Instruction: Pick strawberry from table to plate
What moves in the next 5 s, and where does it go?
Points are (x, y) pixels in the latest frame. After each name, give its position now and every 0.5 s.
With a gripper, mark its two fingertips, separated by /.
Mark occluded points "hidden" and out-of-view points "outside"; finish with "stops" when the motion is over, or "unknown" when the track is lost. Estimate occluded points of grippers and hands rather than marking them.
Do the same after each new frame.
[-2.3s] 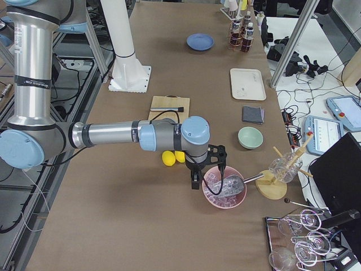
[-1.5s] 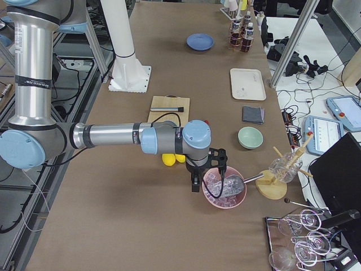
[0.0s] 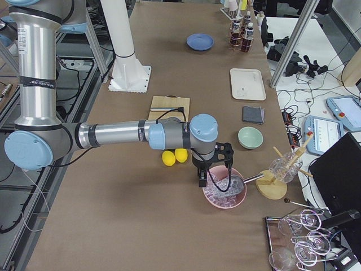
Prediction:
robot's left gripper: outside outside outside outside outside (206, 14)/(204, 17) (201, 29)/(198, 32) (200, 32)/(197, 35) (200, 33)/(197, 36) (199, 36)/(198, 37) (199, 36)/(198, 38)
robot's right gripper: (202, 164)/(202, 183) (203, 163)/(203, 183) (204, 161)/(204, 181) (204, 159)/(205, 179) (205, 154)/(206, 174) (206, 146)/(206, 165) (207, 138)/(205, 156) (209, 127)/(206, 144) (208, 124)/(206, 140) stops

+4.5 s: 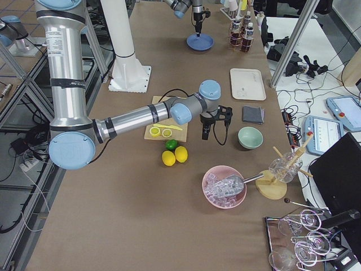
small red strawberry: hidden hidden hidden hidden (205, 123) hidden hidden hidden (207, 114) (204, 105) (199, 93)
blue plate: (200, 42) (200, 42) (197, 44) (199, 43) (201, 44) (200, 50) (198, 56) (193, 63) (188, 70) (187, 75) (187, 80)
robot's left gripper: (199, 36)/(198, 37) (199, 36)/(198, 38) (199, 38)/(199, 38) (201, 37)/(201, 37) (202, 38)/(202, 38) (200, 47)/(200, 47) (199, 48)/(199, 48) (196, 51)/(196, 51) (189, 61)/(189, 61) (187, 70)/(187, 70) (196, 63)/(197, 66)
robot's right gripper: (208, 123)/(206, 138) (208, 123)/(205, 138) (207, 123)/(205, 138) (210, 121)/(208, 134) (209, 113)/(208, 125) (207, 115)/(206, 127) (206, 119)/(205, 129) (206, 121)/(205, 125) (207, 113)/(206, 117) (208, 106)/(208, 110) (200, 90)/(200, 94)

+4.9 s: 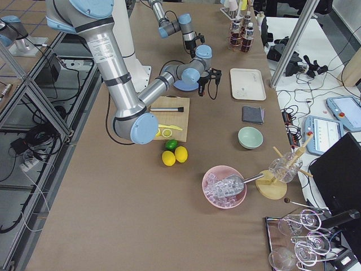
small red strawberry: (201, 94) (189, 84) (183, 79) (186, 80) stops
robot's left gripper: (195, 64)/(196, 67) (204, 50)/(204, 54) (210, 38)/(209, 43) (210, 30)/(208, 35) (209, 25)/(207, 29) (208, 24)/(206, 28) (206, 18)/(203, 22) outside/(206, 5) outside outside outside
robot's right gripper: (202, 92)/(201, 96) (190, 79)/(189, 83) (184, 77)/(184, 80) (187, 79)/(186, 82) (188, 79)/(188, 82) (191, 69)/(188, 78) (200, 84)/(198, 94) (204, 124)/(207, 137) (202, 158)/(205, 176) (199, 177)/(199, 198) (198, 180)/(198, 202)

